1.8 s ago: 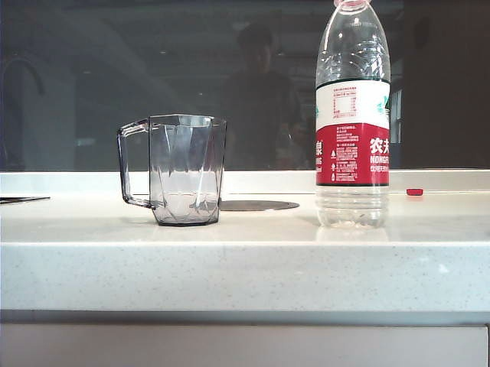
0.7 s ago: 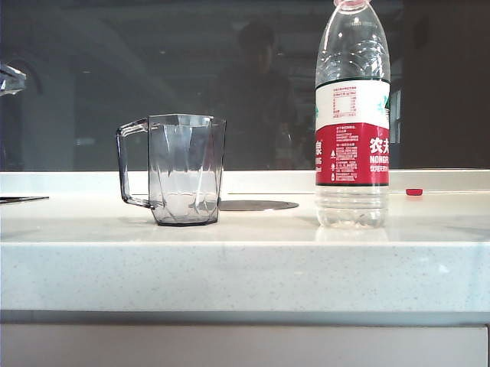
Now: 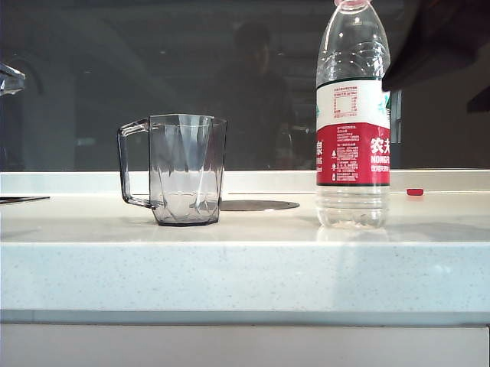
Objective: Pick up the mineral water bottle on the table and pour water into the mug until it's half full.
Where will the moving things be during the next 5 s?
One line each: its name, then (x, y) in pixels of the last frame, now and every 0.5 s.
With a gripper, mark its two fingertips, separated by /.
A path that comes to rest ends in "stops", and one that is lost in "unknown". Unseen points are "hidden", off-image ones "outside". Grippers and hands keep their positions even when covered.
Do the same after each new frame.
clear water bottle with red and white label: (353, 113) (354, 114) (354, 114) (352, 114) (353, 114) (352, 114) (349, 107) (332, 76) (292, 81) (292, 87) (300, 91)
robot's right gripper: (391, 77)/(475, 99) (320, 142)/(405, 152) (319, 141)/(399, 156) (311, 133)/(387, 148) (315, 134)/(390, 149) (317, 136)/(378, 148) (325, 137)/(371, 146) (312, 107)/(356, 98) (288, 115)/(320, 90) (305, 121)/(327, 85) (318, 121)/(336, 81)

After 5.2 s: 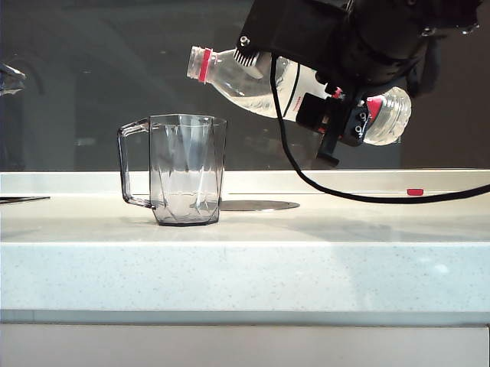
clear water bottle with red and white label: (301, 93) (310, 96) (316, 99) stops
robot's right gripper: (319, 121)/(335, 81) (332, 121)/(343, 79) (338, 121)/(345, 78) stops

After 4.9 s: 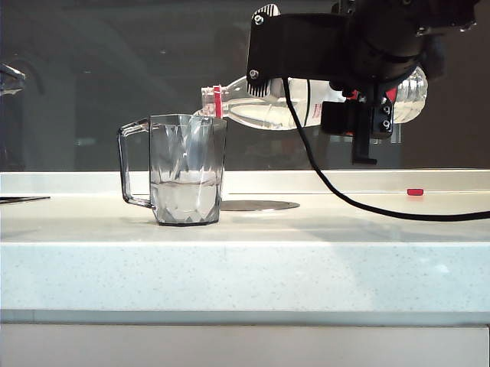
clear water bottle with red and white label: (315, 98) (315, 97) (315, 93) (313, 70) (337, 39) (358, 41) (355, 98) (352, 112) (348, 112) stops
robot's right gripper: (339, 118)/(343, 75) (339, 117)/(343, 74) (337, 114)/(343, 71) (331, 101)/(349, 60) (326, 38)/(371, 21) (335, 62)/(383, 68) (332, 130)/(379, 137) (324, 143)/(370, 151) (319, 142)/(375, 152) (295, 136)/(374, 142) (313, 137)/(395, 141)

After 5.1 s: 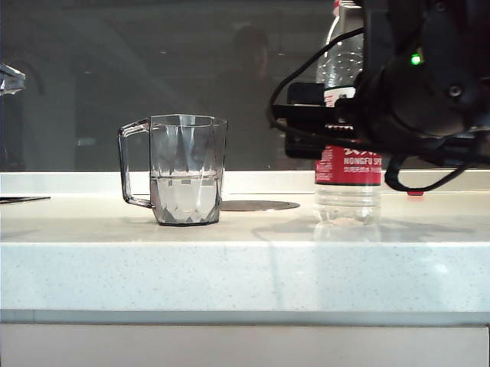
robot's left gripper: (19, 80)/(19, 80) (19, 80)/(19, 80) (12, 83)/(12, 83) outside stops
robot's right gripper: (317, 141)/(399, 144) (317, 123)/(405, 129) (317, 105)/(419, 106) (366, 4)/(378, 6) outside outside outside (399, 39)/(404, 39) outside outside outside

